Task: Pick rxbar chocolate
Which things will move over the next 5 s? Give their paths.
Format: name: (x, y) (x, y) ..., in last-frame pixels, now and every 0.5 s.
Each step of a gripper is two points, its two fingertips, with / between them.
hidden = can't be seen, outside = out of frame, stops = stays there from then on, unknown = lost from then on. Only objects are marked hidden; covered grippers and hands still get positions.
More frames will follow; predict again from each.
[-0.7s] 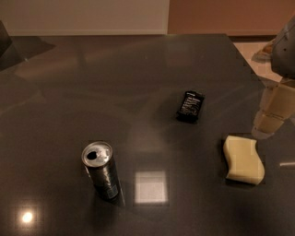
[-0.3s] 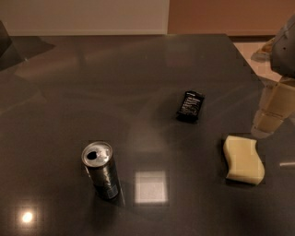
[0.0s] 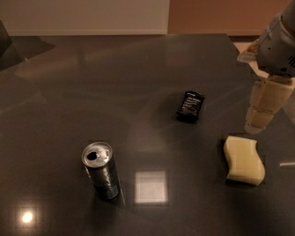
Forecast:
black chocolate RXBAR: (191, 106) (191, 106) (191, 106) (191, 106) (191, 106) (191, 106) (191, 106) (191, 105) (191, 104) (190, 102) (189, 96)
robot gripper: (238, 59)/(251, 132) (214, 62)/(238, 124) (195, 67)/(230, 119) (179, 72)/(223, 116) (167, 80)/(220, 113) (165, 87)/(221, 114) (167, 97)/(215, 117) (177, 105)/(204, 115) (180, 107)/(199, 114) (184, 106)/(195, 110) (188, 98)/(192, 100)

